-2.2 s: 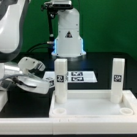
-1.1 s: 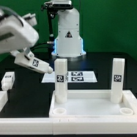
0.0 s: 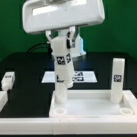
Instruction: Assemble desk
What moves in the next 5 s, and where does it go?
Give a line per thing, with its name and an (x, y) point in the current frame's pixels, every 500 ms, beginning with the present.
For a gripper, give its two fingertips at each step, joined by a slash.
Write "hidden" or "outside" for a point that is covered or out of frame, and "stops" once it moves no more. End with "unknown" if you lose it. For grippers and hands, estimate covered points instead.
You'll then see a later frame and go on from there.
white desk leg: (63, 61) (66, 59) (96, 60) (109, 65) (122, 71) (127, 76) (129, 80) (131, 85) (132, 88) (131, 90) (131, 90)
gripper: (54, 48)/(65, 46) (61, 46)/(72, 45) (90, 47)/(103, 46) (109, 53)/(122, 53) (114, 55)/(126, 55) (130, 65)/outside (128, 67)/outside (127, 72)/outside (128, 77)/outside (128, 77)/outside (111, 74)/outside

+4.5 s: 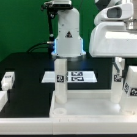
white desk leg: (131, 90) (131, 90) (131, 91) (130, 91) (128, 91) (126, 90) (126, 89) (125, 90) (125, 90) (125, 90) (126, 90)
gripper: (128, 77)/outside (111, 74)/outside (115, 78)/outside (122, 76)/outside (126, 75)/outside (126, 75)/(134, 78) (128, 74)/(132, 77) (119, 72)/outside (113, 75)/outside (119, 76)/(135, 77) (123, 76)/(135, 77)

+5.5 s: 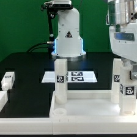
gripper: (130, 76)/(135, 78) (123, 74)/outside (118, 75)/outside (119, 76)/outside (126, 75)/(136, 77) (131, 75)/(136, 78) (135, 76)/(136, 79) (125, 74)/outside (118, 77)/outside (124, 78)/(136, 79) (125, 77)/(129, 80)

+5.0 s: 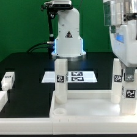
gripper: (125, 77)/(129, 80) (123, 76)/(135, 81) (117, 76)/outside (120, 78)/outside (125, 77)/(136, 79) (129, 77)/(135, 80) (136, 78)/(134, 81) (131, 75)/(136, 81) (127, 76)/outside (118, 78)/outside (123, 78)/(134, 80)

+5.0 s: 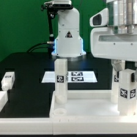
gripper: (123, 78)/(134, 80) (128, 78)/(130, 81) (128, 78)/(127, 82) (113, 65)/(118, 70) (113, 66)/(118, 71) (83, 53)/(97, 53) (79, 54)/(95, 53) (51, 49)/(65, 47) (43, 50)/(60, 48) (26, 54)/(46, 52) (18, 62)/(40, 58)

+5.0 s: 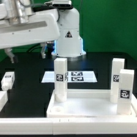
white desk leg: (8, 81) (8, 81) (8, 81) (8, 81) (13, 80) (19, 78) (25, 76) (34, 74) (39, 74) (37, 74) (40, 77)
gripper: (18, 62)/(40, 58) (11, 67)/(33, 63) outside/(20, 75) outside/(18, 78) (1, 83)/(19, 82) (7, 83)/(15, 82) (25, 77)/(33, 75) (39, 75)/(44, 73) (40, 75)/(42, 72) (40, 73)/(39, 70) (48, 77)/(44, 74)

